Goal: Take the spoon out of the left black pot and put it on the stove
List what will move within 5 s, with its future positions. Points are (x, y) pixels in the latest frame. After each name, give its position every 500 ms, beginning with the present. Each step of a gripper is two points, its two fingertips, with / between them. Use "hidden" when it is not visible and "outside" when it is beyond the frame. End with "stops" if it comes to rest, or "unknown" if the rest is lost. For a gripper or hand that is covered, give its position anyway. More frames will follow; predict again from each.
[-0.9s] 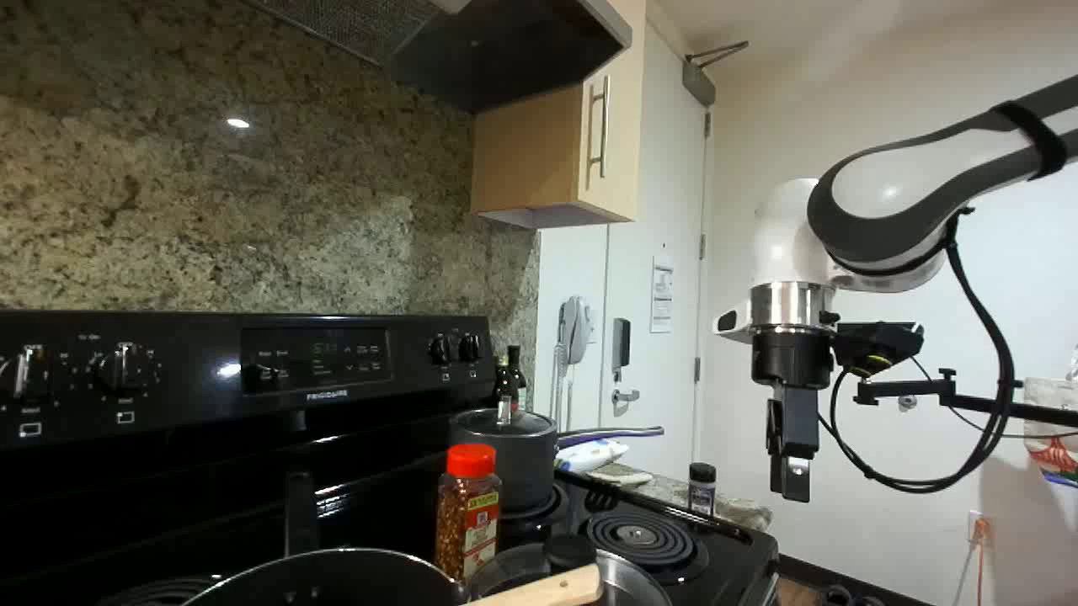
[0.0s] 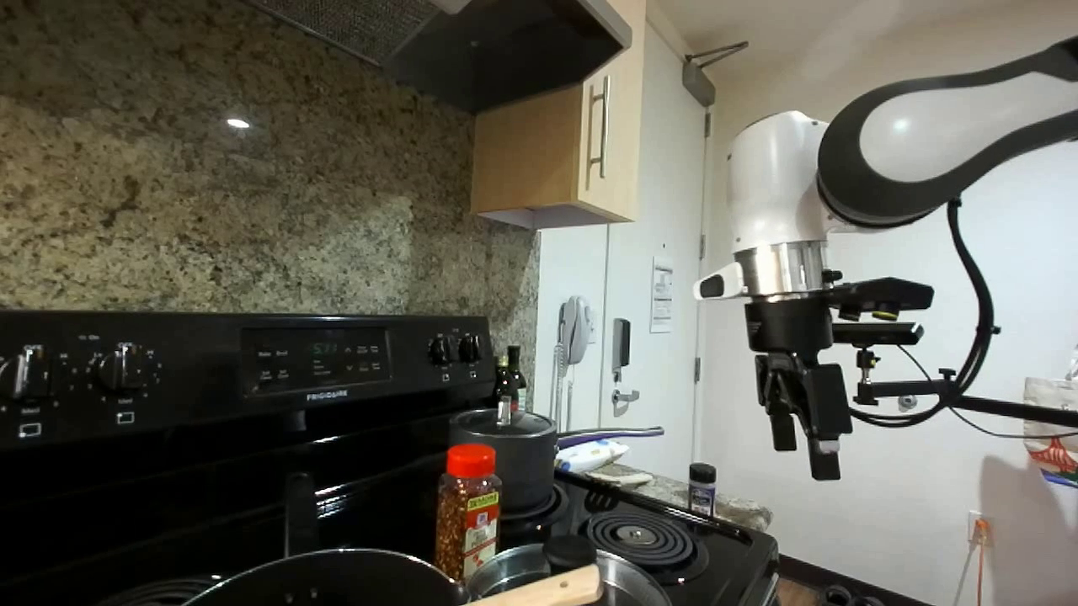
wooden spoon: (529, 594) (529, 594) (529, 594) (529, 594) (529, 594) (503, 592) (433, 559) (440, 414) (533, 342) (563, 333) (583, 333)
gripper: (787, 451)/(822, 478) (754, 465)/(819, 509) (704, 492)/(773, 553) (644, 539)/outside (585, 563)/outside (556, 583)/outside (551, 551)/(549, 564) (575, 404)/(574, 407) (650, 338)/(649, 340) (648, 341)/(647, 343) (663, 334)/(661, 334)

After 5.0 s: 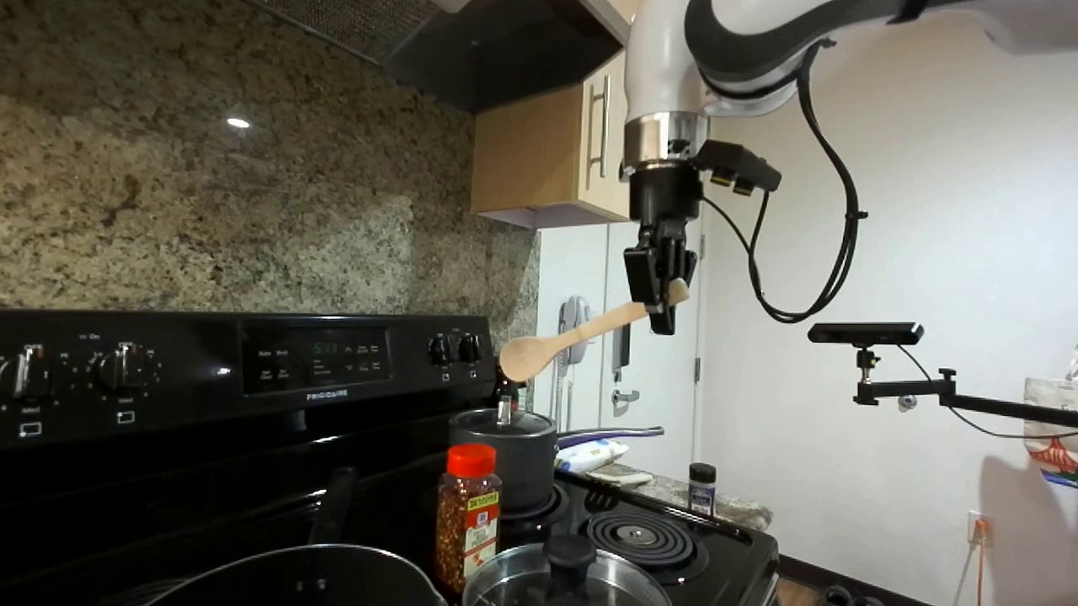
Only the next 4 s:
wooden spoon: (583, 333) (634, 417) (640, 431) (661, 476) (672, 498) (678, 512) (678, 522) (683, 533) (692, 544)
gripper: (663, 334)/(661, 334) (717, 406)/(714, 407) (723, 418)/(721, 419) (731, 485)/(727, 485) (739, 534)/(735, 533) (753, 578)/(749, 578) (747, 580)/(743, 581) (755, 573)/(726, 583) (762, 538)/(705, 553)

